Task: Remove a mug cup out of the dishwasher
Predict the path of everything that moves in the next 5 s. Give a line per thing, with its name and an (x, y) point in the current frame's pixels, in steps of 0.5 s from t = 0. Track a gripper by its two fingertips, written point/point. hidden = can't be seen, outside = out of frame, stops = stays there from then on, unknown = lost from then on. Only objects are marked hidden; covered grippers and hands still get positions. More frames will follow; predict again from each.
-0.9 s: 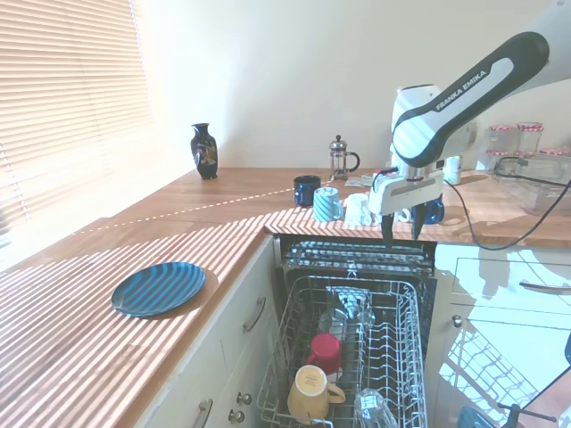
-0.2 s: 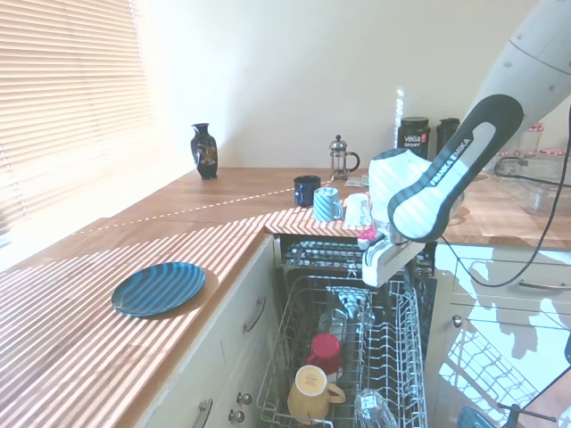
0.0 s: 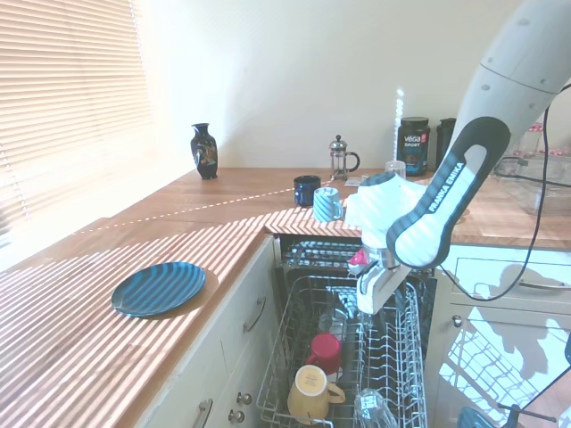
robot gripper: (382, 335)/(401, 313) (358, 369)/(373, 343) (341, 391)/(352, 363) (334, 395)/(343, 369) (326, 400)/(333, 374) (321, 409)/(327, 383) (320, 413)/(325, 388) stops

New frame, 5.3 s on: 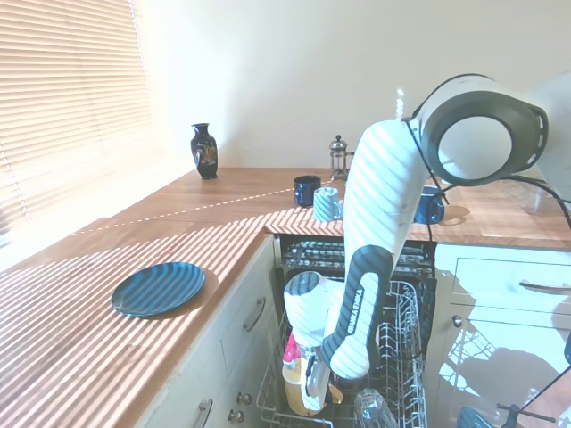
yellow mug: (307, 385) (298, 357) (289, 329) (281, 293) (258, 255) (244, 226) (244, 208) (263, 202) (285, 202) (297, 204) (297, 204)
robot gripper: (320, 408)/(325, 386) (313, 379)/(319, 357) (305, 350)/(313, 328) (297, 312)/(306, 292) (274, 273)/(283, 256) (259, 242)/(267, 226) (255, 220)/(263, 207) (273, 213)/(281, 202) (294, 212)/(301, 201) (304, 214)/(314, 202) (305, 216)/(317, 202)

